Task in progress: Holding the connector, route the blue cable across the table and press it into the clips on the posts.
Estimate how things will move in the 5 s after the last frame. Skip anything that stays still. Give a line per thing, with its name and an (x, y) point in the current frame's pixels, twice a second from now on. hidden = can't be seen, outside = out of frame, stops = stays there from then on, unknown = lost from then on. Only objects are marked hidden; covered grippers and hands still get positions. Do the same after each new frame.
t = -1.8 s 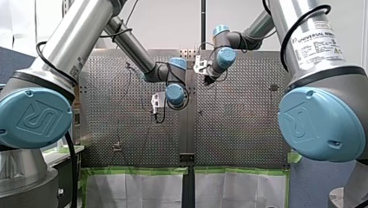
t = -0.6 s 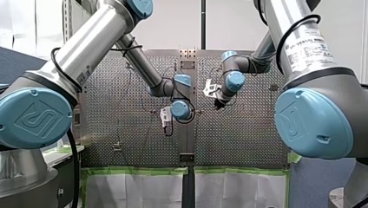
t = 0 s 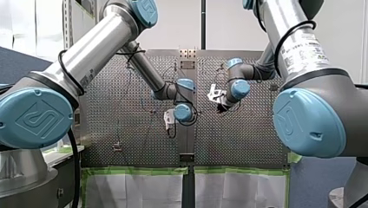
robot's left gripper: (191, 115) (192, 118) (190, 115) (192, 118) (193, 114) (191, 112) (185, 112) (188, 110) (190, 112) (196, 108) (208, 106)
robot's right gripper: (219, 109) (224, 111) (227, 109) (225, 110) (226, 110) (230, 107) (237, 103) (240, 102) (241, 102) (241, 103) (244, 103)

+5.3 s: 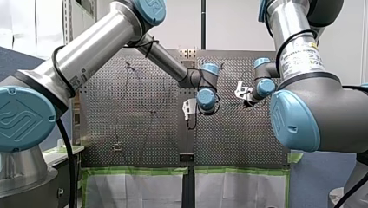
robot's left gripper: (210, 108) (213, 113) (214, 117) (217, 107) (216, 115) (218, 109) (216, 111) (214, 101) (216, 80) (215, 73) (217, 73)
robot's right gripper: (246, 104) (245, 103) (244, 103) (244, 103) (244, 103) (244, 103) (243, 102) (240, 87) (240, 71) (238, 66) (238, 64)

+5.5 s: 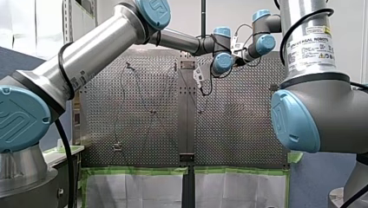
robot's left gripper: (214, 71) (210, 70) (208, 75) (210, 76) (211, 77) (216, 73) (216, 62) (211, 52) (208, 40) (206, 33) (211, 52)

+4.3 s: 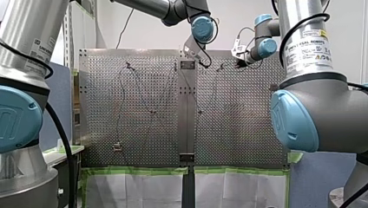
robot's left gripper: (206, 33) (211, 47) (208, 58) (203, 68) (193, 77) (183, 84) (173, 94) (160, 105) (154, 117) (150, 123) (150, 123)

